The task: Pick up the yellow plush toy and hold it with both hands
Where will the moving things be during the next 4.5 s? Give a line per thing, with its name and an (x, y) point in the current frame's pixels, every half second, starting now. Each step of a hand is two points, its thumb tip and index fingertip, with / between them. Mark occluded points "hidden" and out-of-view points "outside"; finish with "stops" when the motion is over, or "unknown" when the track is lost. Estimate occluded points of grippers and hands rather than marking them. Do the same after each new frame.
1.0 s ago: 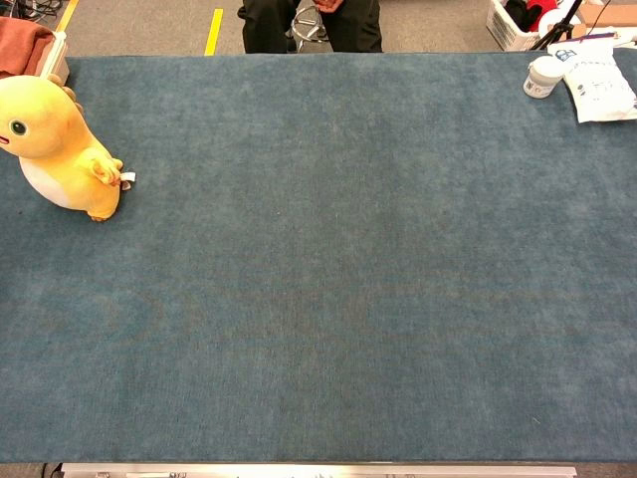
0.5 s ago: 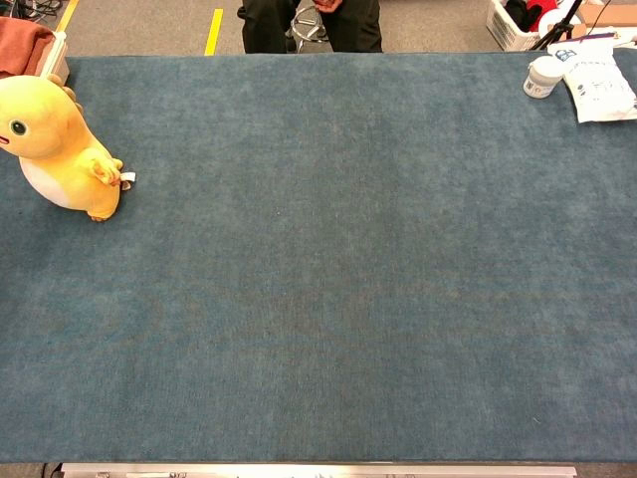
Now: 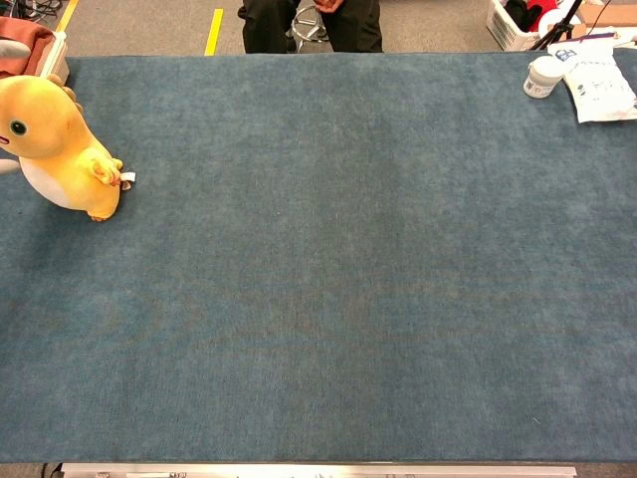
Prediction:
yellow plush toy: (62, 147) (62, 147) (63, 148) (71, 144) (98, 120) (133, 99) (150, 100) (161, 106) (166, 103) (201, 95)
left robot hand: (19, 164)/(30, 51) (43, 150)/(67, 50) (56, 151)/(76, 94) (73, 124)/(63, 90) (88, 86)/(81, 54) (115, 52)/(106, 20) (133, 50)/(126, 16) (150, 54)/(144, 18) (154, 58)/(164, 18) (132, 72)/(124, 3)
right robot hand: outside outside outside outside (529, 109)/(523, 3) (387, 150)/(367, 4) (295, 151)/(288, 20) (226, 160)/(220, 39) (217, 125)/(212, 54) (242, 118)/(239, 46)

